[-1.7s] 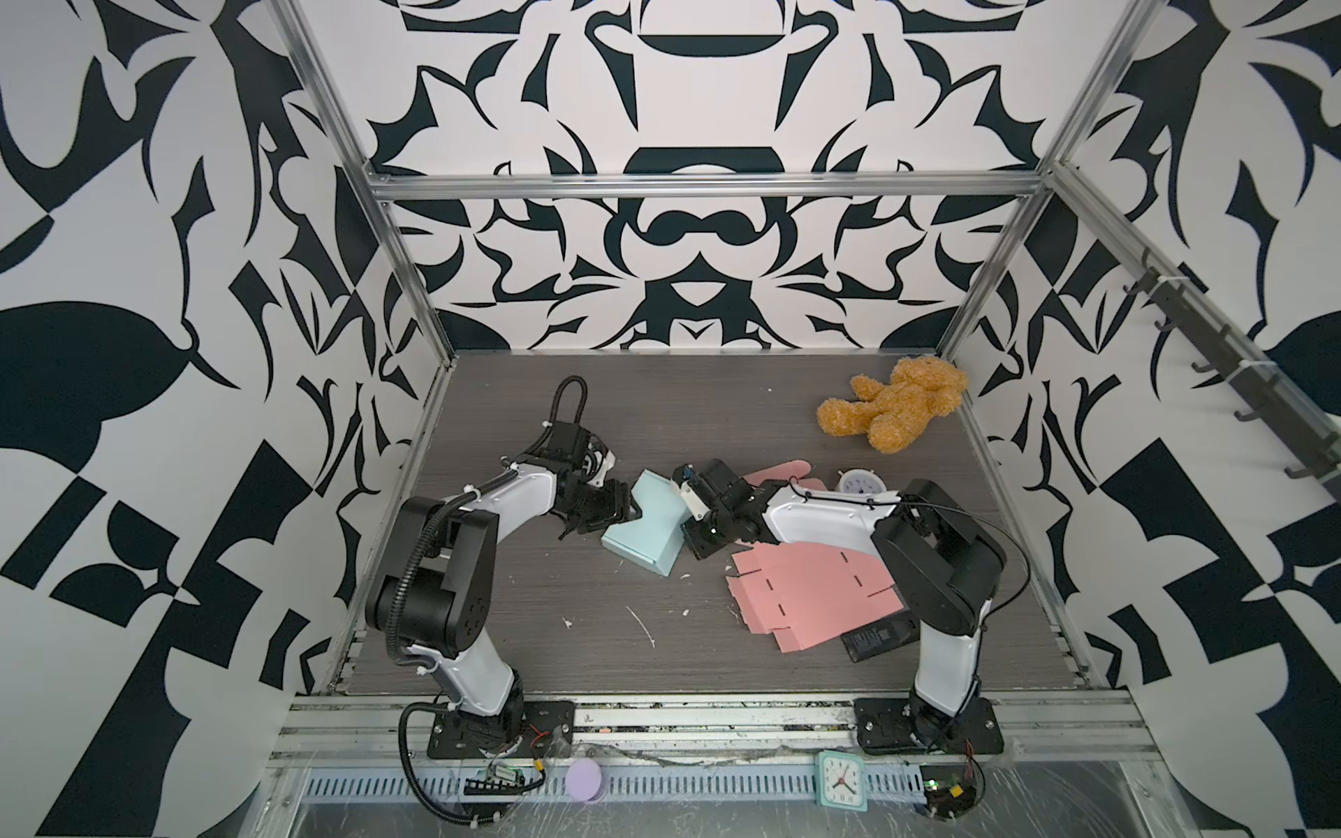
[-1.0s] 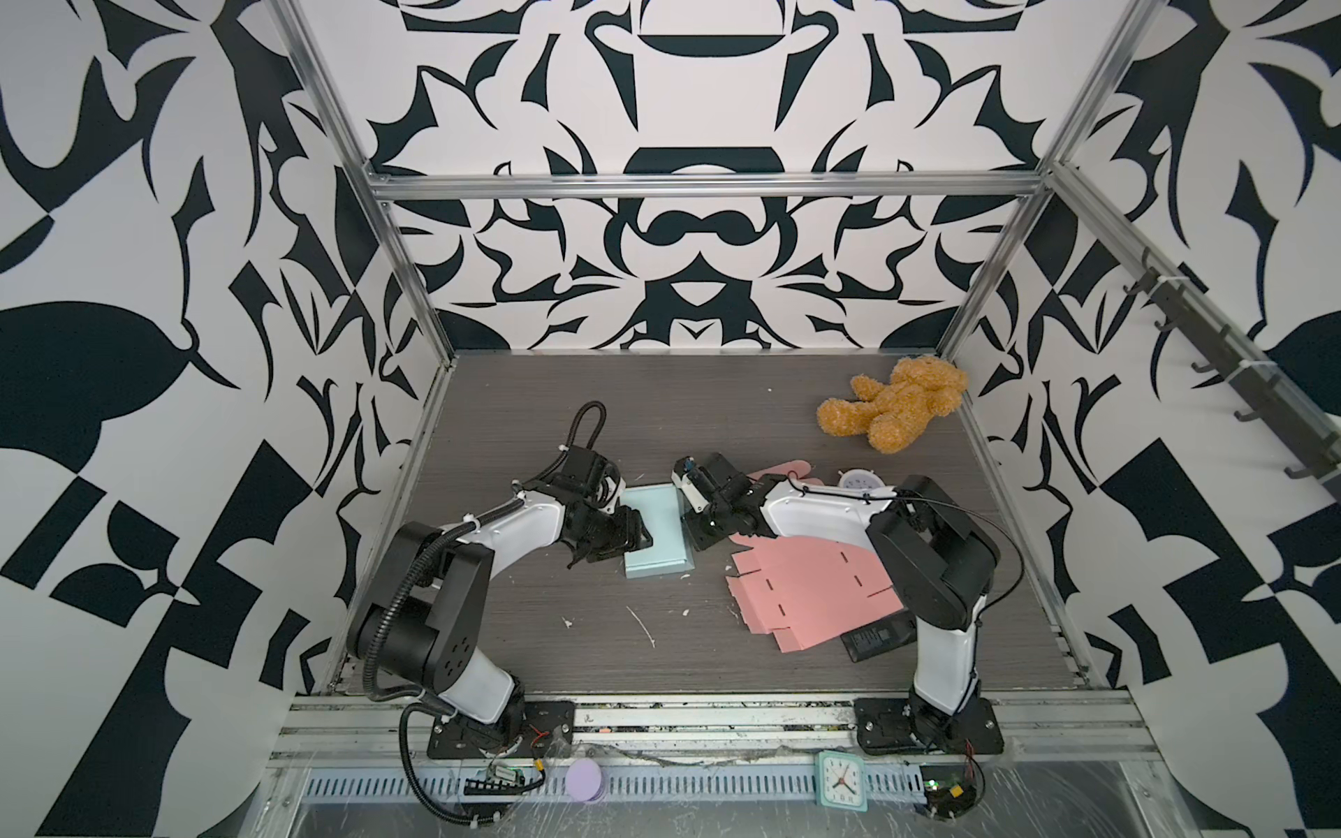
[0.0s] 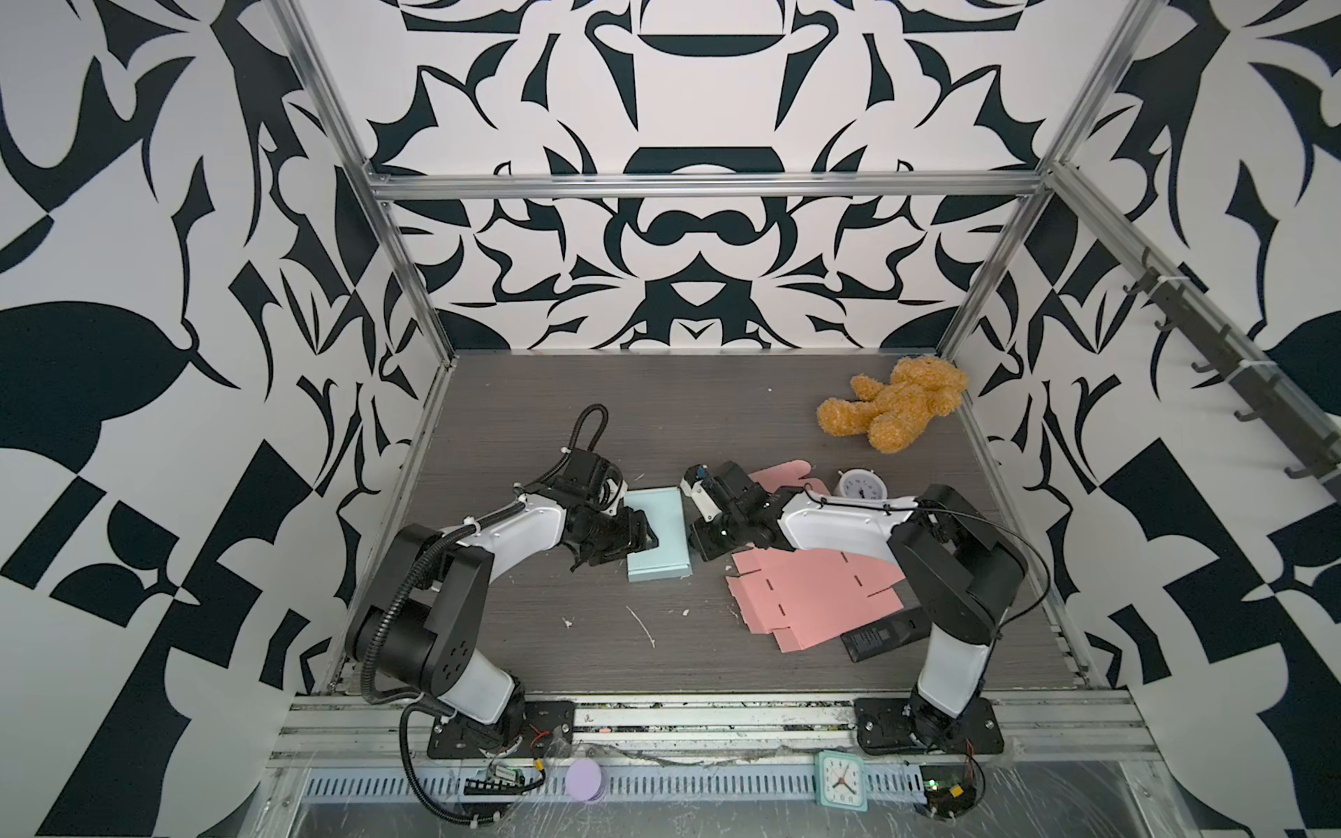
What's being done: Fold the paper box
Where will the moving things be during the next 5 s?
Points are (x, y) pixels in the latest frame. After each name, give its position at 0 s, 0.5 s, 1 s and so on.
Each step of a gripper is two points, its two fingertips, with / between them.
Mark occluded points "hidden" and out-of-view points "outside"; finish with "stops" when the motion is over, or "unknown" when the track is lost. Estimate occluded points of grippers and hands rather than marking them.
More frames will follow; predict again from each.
robot's left gripper: (626, 554)/(657, 544) (623, 564)/(657, 555) (631, 568)/(663, 559) (631, 575)/(662, 566) (620, 573)/(655, 562) (616, 526)/(649, 513) (623, 518)/(654, 505) (626, 511)/(657, 498) (610, 501)/(644, 487) (602, 551)/(643, 539) (611, 586)/(651, 571)
robot's right gripper: (690, 542)/(698, 539) (704, 558)/(712, 554) (696, 571)/(702, 567) (691, 572)/(698, 568) (702, 565)/(710, 560) (685, 513)/(691, 510) (682, 513)/(687, 510) (683, 515)/(688, 513) (689, 535)/(706, 527) (658, 492)/(689, 478) (652, 506)/(681, 495)

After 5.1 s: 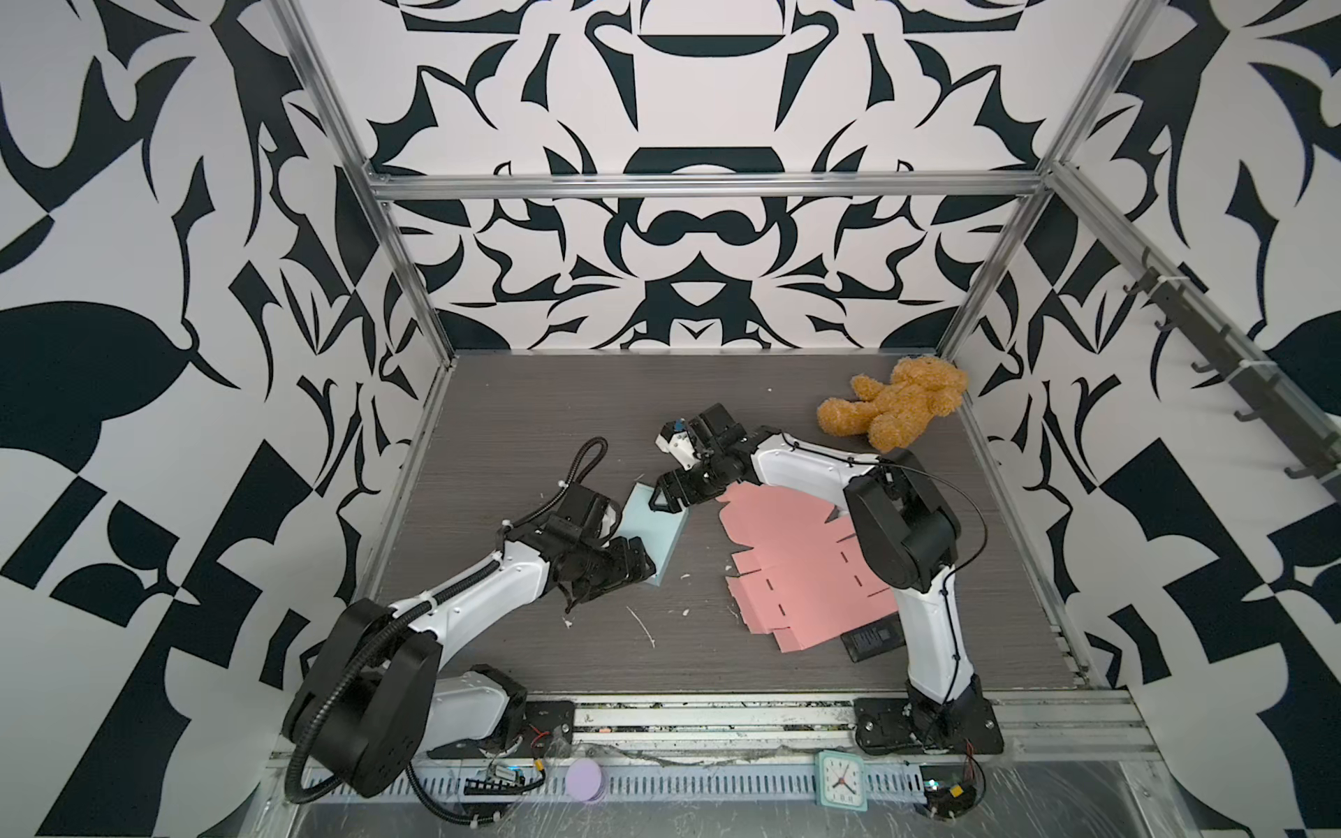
light blue paper box: (647, 532) (654, 522) (641, 488) (630, 460) (624, 433) stops
robot's left gripper: (614, 584)/(653, 569) (618, 553)/(651, 538) (600, 496)/(630, 481) (590, 468)/(618, 452) (591, 429)/(616, 414) (590, 433)/(620, 415) (569, 445)/(603, 421) (590, 479)/(630, 461) (597, 521)/(638, 506) (592, 538)/(633, 521) (591, 540)/(632, 521)
robot's right gripper: (651, 506)/(680, 495) (659, 510)/(686, 501) (653, 500)/(681, 492) (636, 469)/(664, 465) (632, 438)/(660, 437) (627, 434)/(662, 432) (633, 423)/(672, 418) (682, 451)/(726, 437) (700, 504)/(738, 477) (709, 501)/(733, 482) (714, 501)/(730, 487)

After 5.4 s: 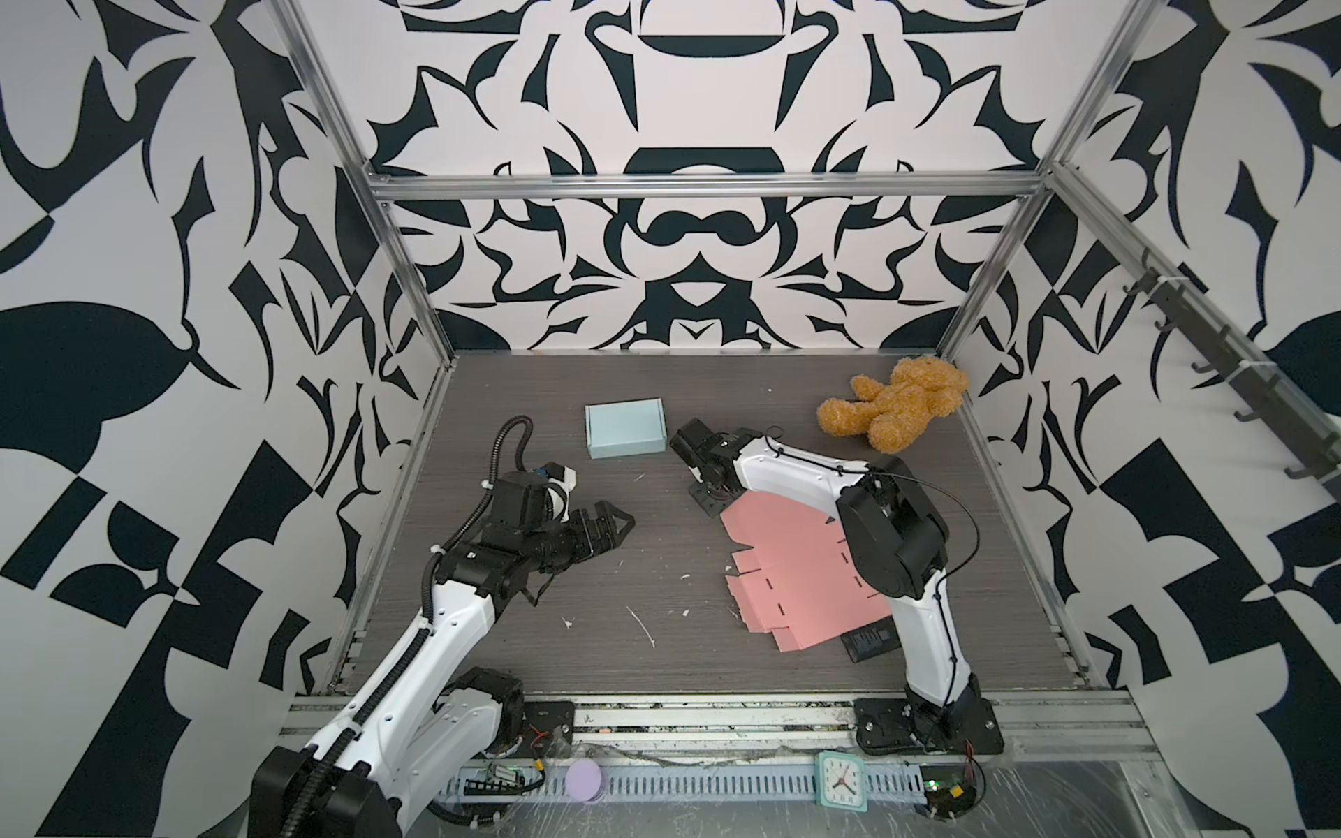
pink paper box blank: (807, 557) (807, 557) (803, 557) (790, 561) (762, 572) (744, 578) (744, 578) (744, 578) (742, 578) (731, 578) (717, 588)
robot's left gripper: (592, 541)/(633, 522) (591, 541)/(631, 520) (587, 541)/(628, 520) (582, 539)/(623, 519) (572, 540)/(612, 518) (560, 529)/(600, 507) (585, 529)/(626, 515) (642, 533)/(682, 531) (665, 536)/(705, 535) (656, 548)/(698, 543) (641, 550)/(683, 542)
robot's right gripper: (717, 496)/(726, 488) (719, 493)/(724, 489) (722, 491)/(725, 489) (699, 499)/(700, 498) (660, 540)/(661, 538) (637, 560)/(651, 539) (691, 523)/(725, 508) (765, 565)/(804, 567) (782, 556)/(821, 562) (761, 534)/(796, 537) (708, 529)/(740, 527)

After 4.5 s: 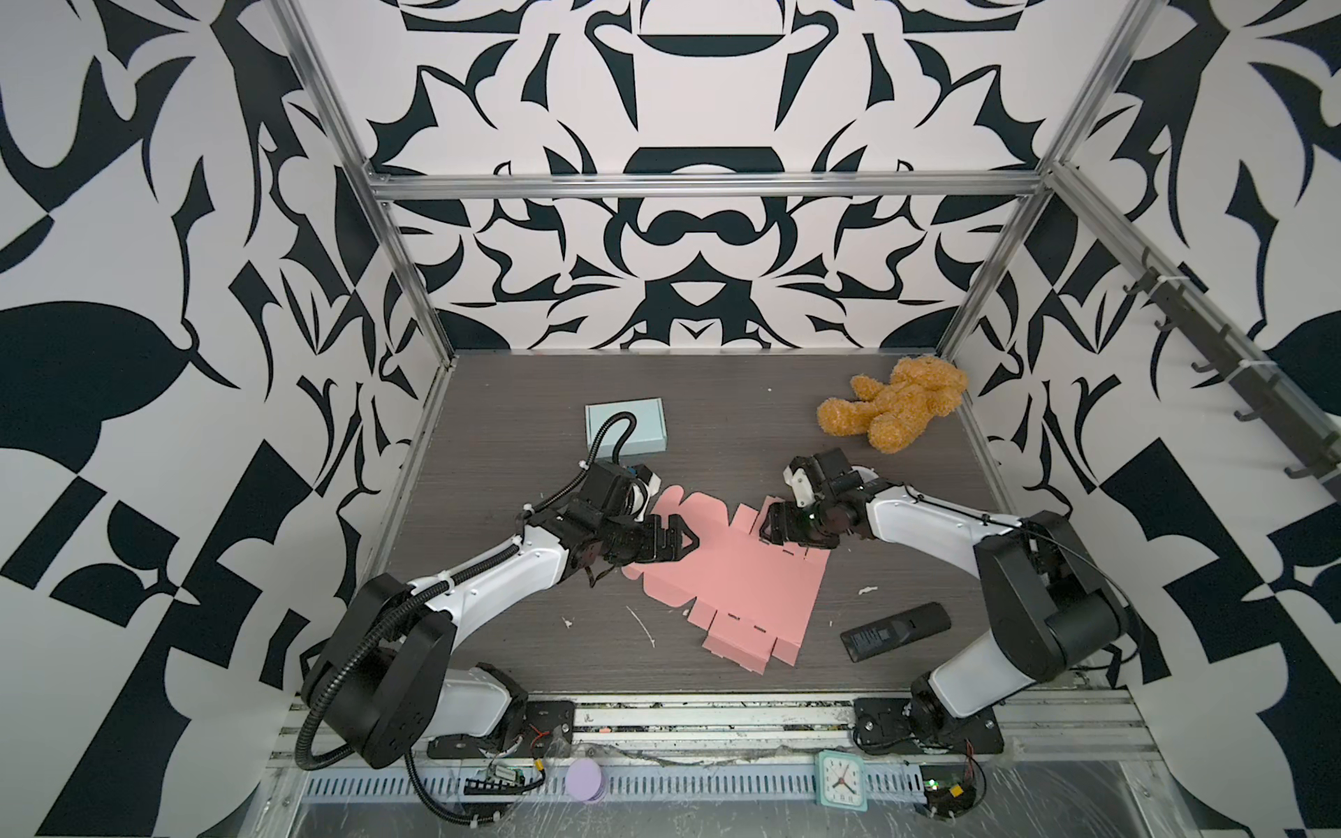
pink paper box blank: (731, 578) (717, 588) (702, 597) (702, 597) (702, 597) (694, 597) (689, 593) (685, 587) (674, 578) stops
robot's left gripper: (656, 548)/(698, 543) (641, 550)/(683, 542) (636, 563)/(677, 554) (637, 562)/(678, 554) (637, 561)/(678, 554) (636, 560)/(676, 553) (635, 561)/(675, 553) (629, 566)/(670, 558) (615, 564)/(658, 556) (616, 584)/(658, 574) (623, 578)/(662, 567)
robot's right gripper: (761, 534)/(796, 537) (708, 529)/(740, 527) (740, 514)/(778, 510) (769, 564)/(806, 566) (758, 568)/(785, 573) (760, 570)/(777, 577) (757, 565)/(769, 570) (763, 569)/(765, 570) (741, 541)/(742, 541) (728, 541)/(742, 541) (729, 551)/(749, 554)

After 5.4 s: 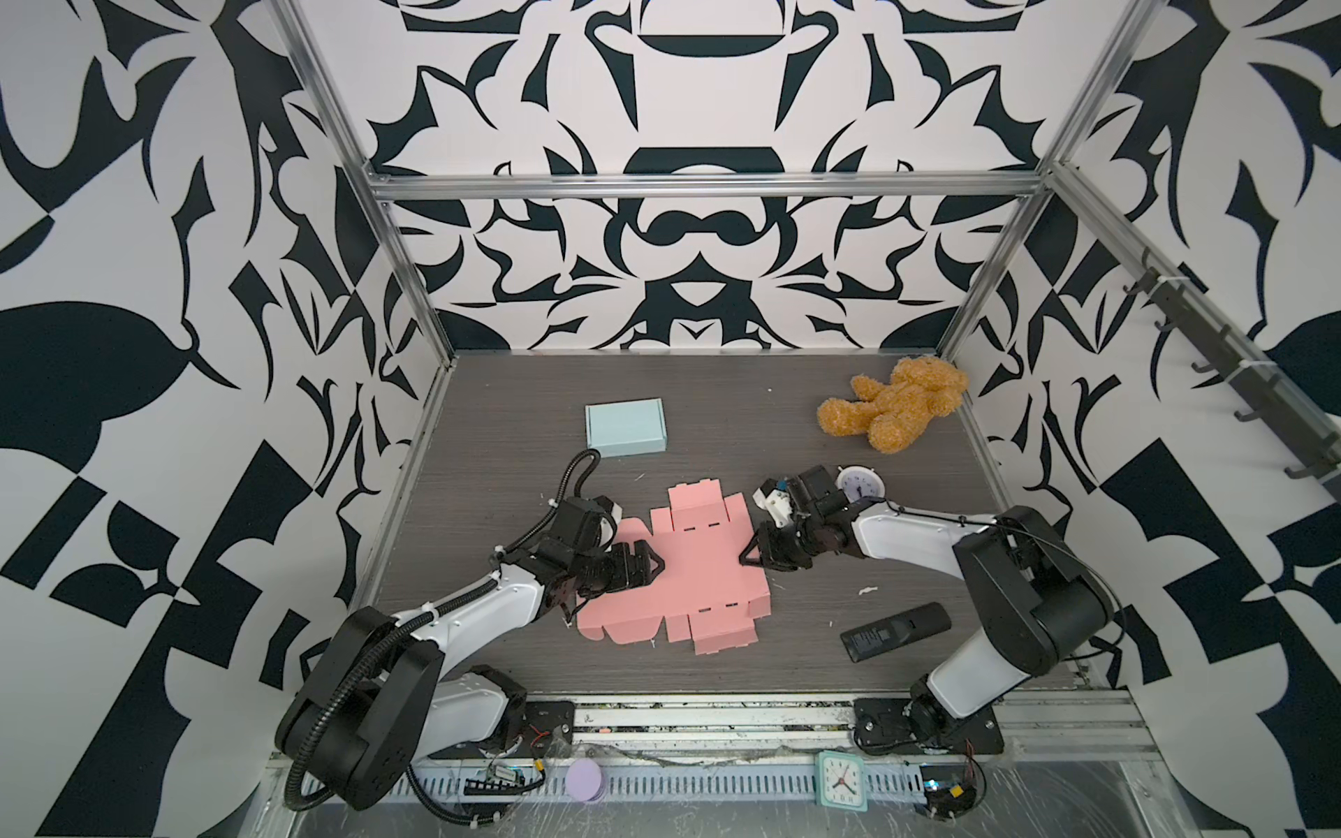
robot's left gripper: (624, 577)/(663, 567) (629, 573)/(667, 564) (643, 548)/(656, 545) (691, 477)/(692, 477) (724, 475)/(725, 474) (727, 504)/(728, 504) (681, 492)/(682, 492) (639, 497)/(640, 497) (653, 524)/(654, 523) (653, 533)/(654, 532) (611, 500)/(612, 499)
robot's right gripper: (741, 560)/(750, 562) (750, 567)/(751, 567) (750, 541)/(751, 541) (750, 551)/(752, 551) (752, 551)/(753, 550) (753, 547)/(755, 546) (753, 543)/(754, 543) (746, 518)/(747, 516) (745, 518)/(746, 516) (741, 514)/(742, 512) (733, 509)/(734, 507)

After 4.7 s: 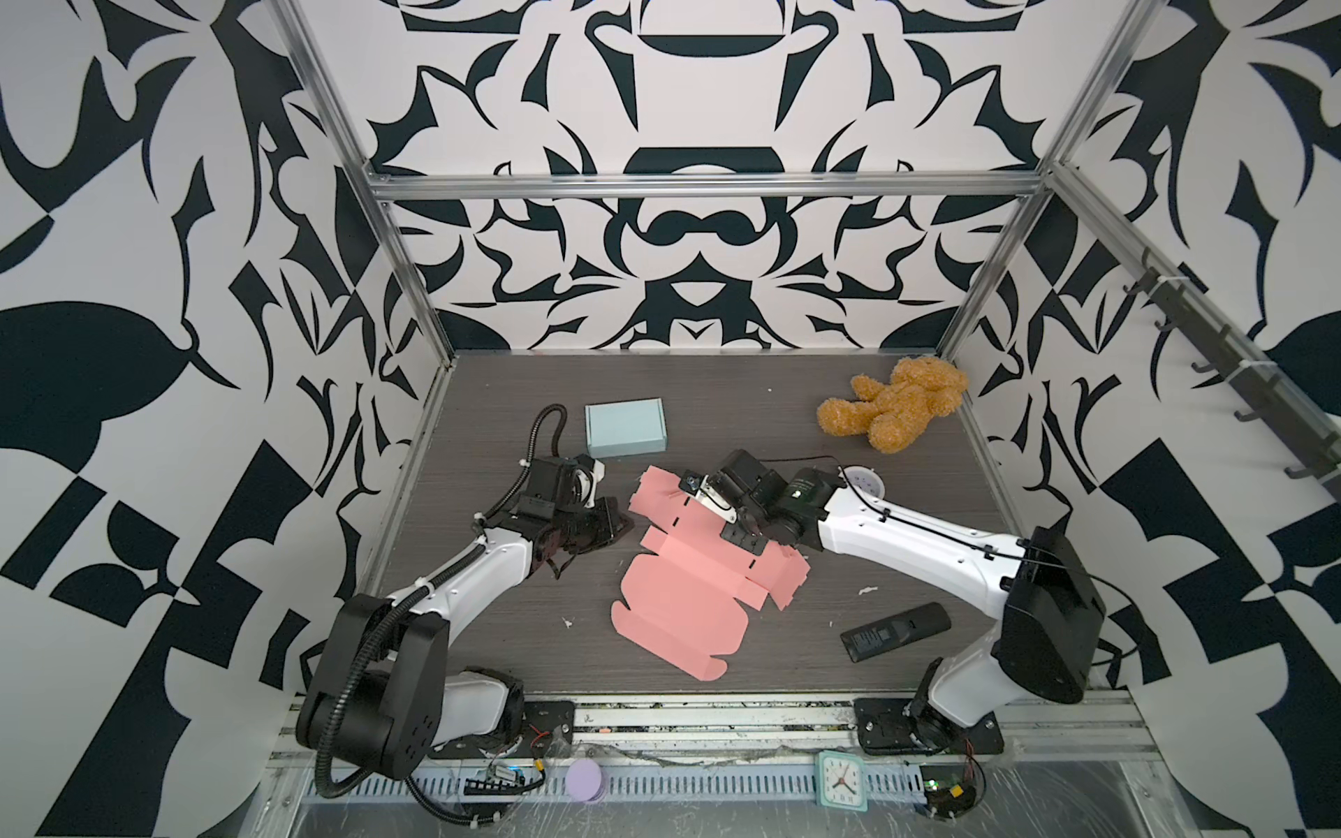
robot's left gripper: (632, 525)/(633, 525) (608, 494)/(609, 494) (633, 495)/(635, 494) (643, 518)/(645, 517) (645, 533)/(652, 530) (636, 557)/(649, 552) (635, 549)/(652, 546) (641, 554)/(660, 554) (641, 563)/(664, 569) stops
robot's right gripper: (738, 513)/(739, 511) (726, 507)/(726, 505) (716, 504)/(716, 502) (706, 500)/(706, 499) (702, 502)/(702, 500) (702, 497)/(702, 496) (700, 500)/(700, 498) (697, 509)/(697, 508) stops

